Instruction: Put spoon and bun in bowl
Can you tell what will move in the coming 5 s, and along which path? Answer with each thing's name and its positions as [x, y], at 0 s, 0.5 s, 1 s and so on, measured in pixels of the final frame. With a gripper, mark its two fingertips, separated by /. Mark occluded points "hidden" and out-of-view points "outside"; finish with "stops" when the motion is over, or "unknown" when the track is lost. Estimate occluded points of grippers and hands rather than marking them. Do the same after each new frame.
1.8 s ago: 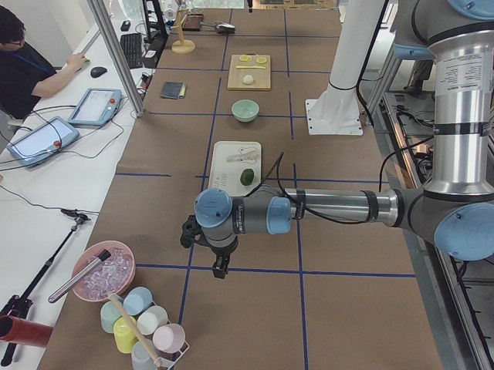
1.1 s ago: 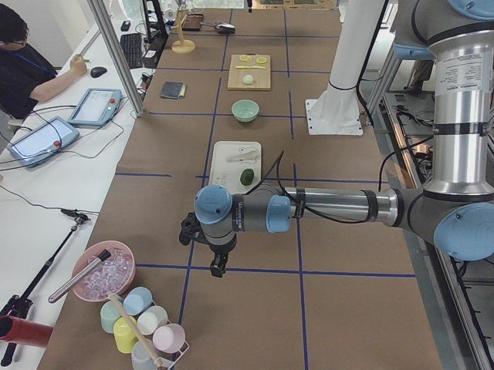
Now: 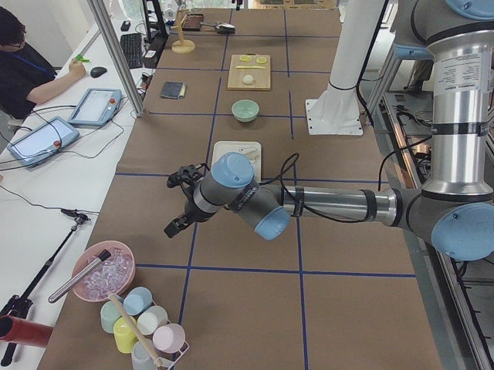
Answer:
white spoon: [243, 157] hidden hidden hidden [243, 157] [243, 157] [243, 157] [243, 154] [243, 150] [243, 141] [242, 129]
robot's left gripper: [168, 223]/[192, 210] [174, 186]/[194, 171] [194, 163]/[207, 147] [214, 160]/[220, 144] [228, 159]/[229, 147] [235, 161]/[234, 150] [235, 162]/[235, 153] [235, 162]/[235, 155] [235, 155]/[234, 152] [231, 137]/[230, 134] [231, 117]/[230, 115]
robot's right gripper: [236, 14]/[231, 7] [228, 24]/[224, 18] [227, 29]/[223, 23] stops

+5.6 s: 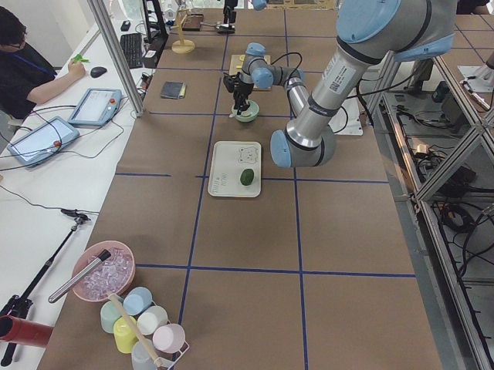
robot's left gripper: [238, 115]/[235, 110] [237, 117]/[238, 105] [209, 129]/[217, 116] [175, 175]/[189, 159] [187, 241]/[200, 217] [211, 263]/[220, 236] [211, 263]/[220, 236] [211, 263]/[220, 236] [211, 260]/[220, 233] stops
robot's right gripper: [229, 31]/[225, 25] [228, 34]/[223, 29] [230, 43]/[227, 39] [235, 61]/[234, 52] [241, 70]/[240, 61] [244, 76]/[242, 66] [243, 84]/[241, 74] [244, 84]/[243, 75] [245, 83]/[244, 79] [245, 82]/[245, 81] [244, 85]/[243, 84]

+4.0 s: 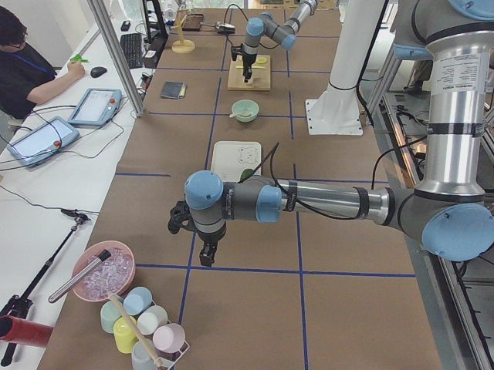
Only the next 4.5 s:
white bun: [248, 79] [247, 83] [246, 86] [245, 95] [242, 110] stops
robot's right gripper: [245, 84]/[244, 78] [245, 82]/[245, 81] [244, 85]/[244, 83] [240, 97]/[240, 96] [241, 103]/[241, 96] [233, 89]/[232, 78] [226, 51]/[221, 42] [233, 19]/[228, 12] [247, 12]/[244, 4] [249, 11]/[248, 3]

